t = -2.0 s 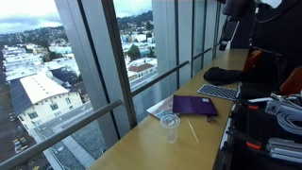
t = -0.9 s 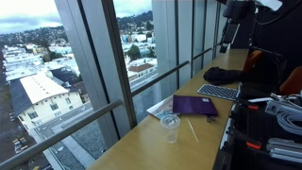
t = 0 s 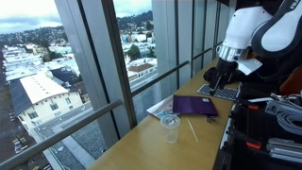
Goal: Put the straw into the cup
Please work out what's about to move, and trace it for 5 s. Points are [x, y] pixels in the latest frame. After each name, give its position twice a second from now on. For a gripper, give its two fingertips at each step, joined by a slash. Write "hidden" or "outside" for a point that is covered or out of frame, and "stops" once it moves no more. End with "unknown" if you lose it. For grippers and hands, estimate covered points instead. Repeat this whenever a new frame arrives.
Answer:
thin translucent straw: [193, 129] [193, 129] [193, 129] [193, 129] [193, 129] [193, 129] [192, 130] [190, 131] [188, 131] [187, 132] [193, 134]
gripper: [220, 89]/[212, 94] [206, 102]/[194, 104] [200, 112]/[187, 114] [200, 112]/[187, 114] [201, 119]/[188, 121] [196, 122]/[183, 124] [196, 128]/[183, 129] [190, 129]/[184, 129] [185, 129]/[184, 129] [186, 130]/[185, 130] [193, 132]/[191, 133]

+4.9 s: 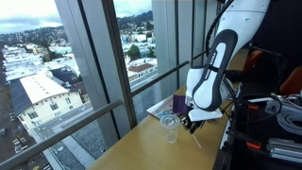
thin translucent straw: [193, 135] [197, 129] [197, 122] [198, 116] [193, 115] [182, 117] [176, 121] [174, 120] [171, 119] [173, 118] [175, 118]
gripper: [192, 133]/[190, 133] [195, 127]/[193, 128] [195, 118]/[193, 119] [197, 116]/[195, 116] [192, 118]/[190, 118] [183, 119]/[181, 119] [179, 123]/[177, 123] [176, 122]/[174, 122] [175, 121]/[173, 121] [178, 119]/[176, 119] [180, 118]/[178, 118]

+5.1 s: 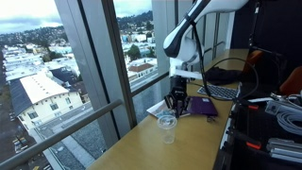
thin translucent straw: [175, 118] [176, 120] [177, 120] [179, 119] [177, 119] [175, 120] [173, 124] [173, 130] stops
gripper: [180, 119]/[178, 119] [180, 122]/[178, 122] [181, 121]/[179, 121] [183, 120]/[181, 120] [183, 116]/[181, 116] [181, 116]/[179, 116] [181, 117]/[172, 115] [181, 114]/[164, 110] [188, 117]/[169, 118] [199, 123]/[186, 132] [186, 110]/[177, 119]

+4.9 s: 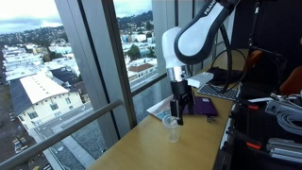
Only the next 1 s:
gripper: [191, 115]/[182, 124] [176, 95]/[167, 102] [183, 90]/[174, 97]

